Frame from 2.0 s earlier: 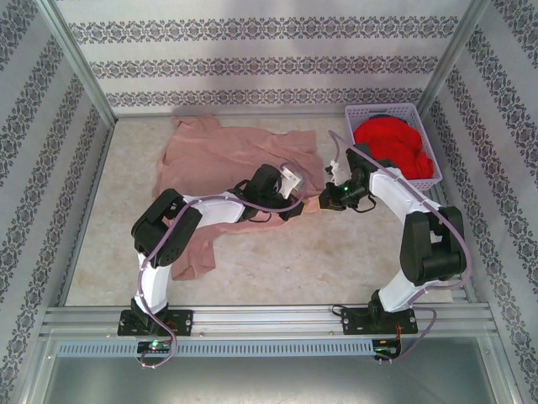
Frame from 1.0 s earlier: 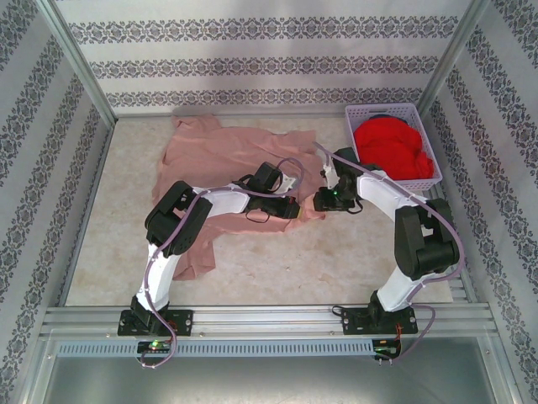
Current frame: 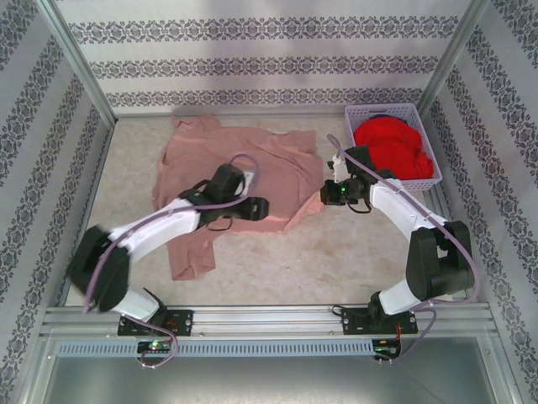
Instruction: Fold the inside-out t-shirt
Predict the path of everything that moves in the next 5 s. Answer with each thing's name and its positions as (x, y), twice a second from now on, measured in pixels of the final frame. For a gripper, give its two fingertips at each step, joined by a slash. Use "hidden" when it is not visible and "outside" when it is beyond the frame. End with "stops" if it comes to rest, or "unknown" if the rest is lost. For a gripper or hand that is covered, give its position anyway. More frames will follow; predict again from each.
pink t-shirt: (230, 183) (230, 183) (230, 183) (230, 183) (236, 174) (245, 161) (251, 160) (236, 98) (231, 104) (235, 167) (237, 184)
robot's left gripper: (254, 208)/(270, 210) (171, 256)/(187, 246) (173, 275)/(184, 266) (177, 275)/(177, 275) (154, 166)/(154, 165) (37, 78)/(37, 78) (87, 20)/(87, 20) outside (132, 100)/(133, 100) (191, 234)/(192, 234) (193, 245)/(193, 245)
robot's right gripper: (321, 195)/(322, 195) (320, 194)/(320, 194) (319, 193)/(319, 193) (321, 192)/(322, 192) (350, 127)/(350, 127) (425, 97)/(425, 97) (415, 59)/(416, 59) outside (349, 87)/(350, 87) (332, 194)/(332, 194) (347, 215)/(347, 215)

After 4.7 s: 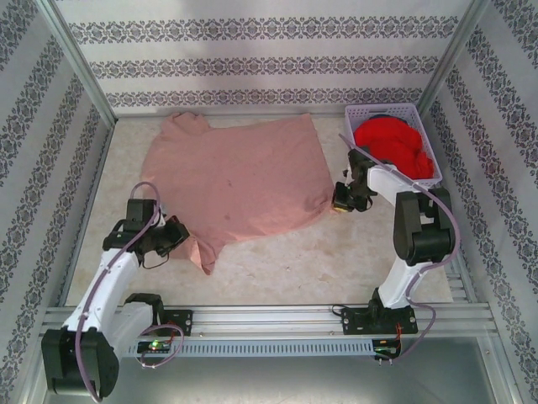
pink t-shirt: (235, 181) (240, 188) (243, 191) (244, 192) stops
robot's left gripper: (191, 233)/(191, 233) (193, 258)/(193, 258) (187, 285)/(192, 281) (185, 240)/(200, 232) (184, 219)/(197, 212) (185, 210)/(197, 203) (183, 198)/(196, 190) (177, 182)/(193, 173) (168, 236)/(184, 225) (181, 156)/(195, 147) (189, 144)/(203, 137)
robot's right gripper: (337, 205)/(337, 205) (355, 224)/(355, 224) (364, 224)/(369, 225) (296, 209)/(308, 206) (226, 274)/(230, 269) (226, 282)/(227, 280) (233, 279)/(233, 279) (229, 254)/(233, 248) (277, 208)/(288, 207) (279, 202)/(290, 200) (280, 201)/(291, 200)

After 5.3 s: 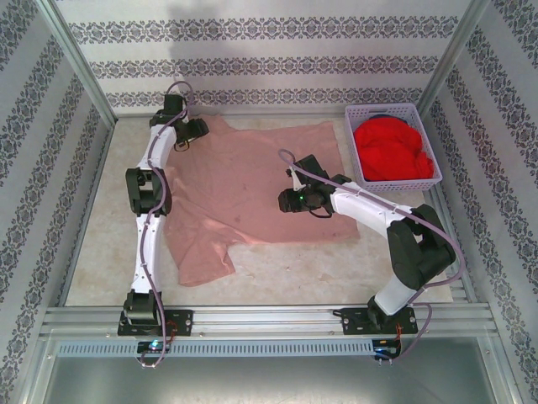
pink t-shirt: (247, 190) (246, 189) (245, 189) (245, 189) (245, 189) (245, 189) (245, 189) (245, 189) (245, 189) (247, 183) (249, 178)
robot's left gripper: (193, 137)/(207, 130) (195, 130)/(211, 122) (183, 124)/(201, 112) (195, 185)/(214, 173) (192, 193)/(212, 182) (174, 241)/(195, 228) (178, 277)/(193, 268) (182, 280)/(190, 276) (187, 270)/(187, 270) (175, 233)/(175, 233) (176, 218)/(176, 217)
robot's right gripper: (281, 201)/(293, 200) (284, 198)/(296, 197) (331, 207)/(344, 210) (346, 231)/(357, 237) (347, 229)/(353, 233) (351, 228)/(353, 230) (350, 227)/(353, 229) (351, 227)/(352, 228) (353, 229)/(354, 230) (351, 210)/(351, 210) (347, 196)/(347, 196)

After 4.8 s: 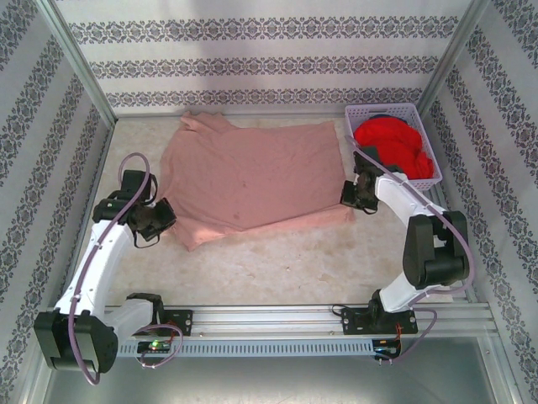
pink t-shirt: (249, 179) (250, 177) (251, 174) (251, 172) stops
robot's left gripper: (174, 221)/(174, 221) (175, 209)/(176, 209) (177, 192)/(177, 192) (178, 180)/(178, 180) (181, 174)/(182, 174) (184, 170)/(184, 170) (181, 167)/(193, 158) (189, 195)/(202, 186) (201, 195)/(205, 193) (205, 167)/(205, 167) (210, 149)/(217, 145)
robot's right gripper: (349, 201)/(350, 201) (347, 192)/(348, 192) (346, 185)/(347, 185) (347, 182)/(347, 182) (348, 180)/(348, 180) (346, 176)/(347, 176) (332, 163)/(344, 162) (313, 173)/(327, 170) (313, 177)/(326, 174) (314, 176)/(327, 174) (318, 180)/(332, 178)

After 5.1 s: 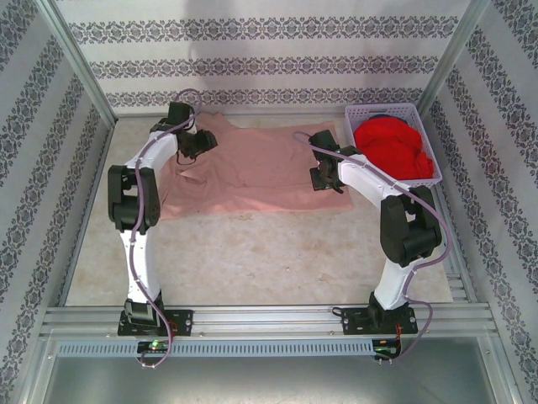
robot's left gripper: (207, 149)/(217, 144) (179, 178)/(191, 171) (190, 164)/(199, 158) (187, 164)/(199, 157) (181, 169)/(189, 164) (185, 166)/(191, 163) (189, 161)/(190, 161) (183, 155)/(183, 155) (175, 162)/(182, 158) (176, 169)/(190, 162) (188, 201)/(201, 194)
robot's right gripper: (318, 181)/(332, 178) (314, 182)/(328, 180) (314, 182)/(328, 180) (314, 182)/(328, 180) (312, 183)/(326, 180) (312, 183)/(326, 180) (312, 183)/(326, 180) (312, 183)/(326, 180) (314, 185)/(328, 182) (329, 180)/(342, 180) (332, 193)/(342, 193)

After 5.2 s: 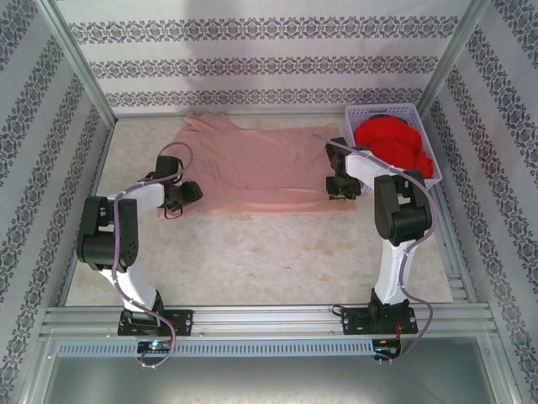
pink t-shirt: (253, 169) (255, 173) (256, 177) (253, 183) (251, 189) (250, 198) (249, 210) stops
robot's left gripper: (187, 201)/(201, 194) (184, 210)/(199, 201) (185, 213)/(201, 204) (179, 232)/(195, 222) (179, 213)/(195, 203) (186, 223)/(201, 214) (175, 200)/(192, 190) (172, 141)/(188, 136) (181, 143)/(192, 141) (189, 139)/(196, 137) (194, 136)/(194, 135)
robot's right gripper: (336, 197)/(345, 197) (340, 206)/(353, 205) (341, 210)/(350, 210) (336, 220)/(346, 219) (328, 211)/(340, 211) (324, 216)/(334, 217) (318, 208)/(331, 208) (309, 180)/(323, 181) (307, 183)/(320, 183) (304, 185)/(318, 184) (316, 156)/(330, 158)

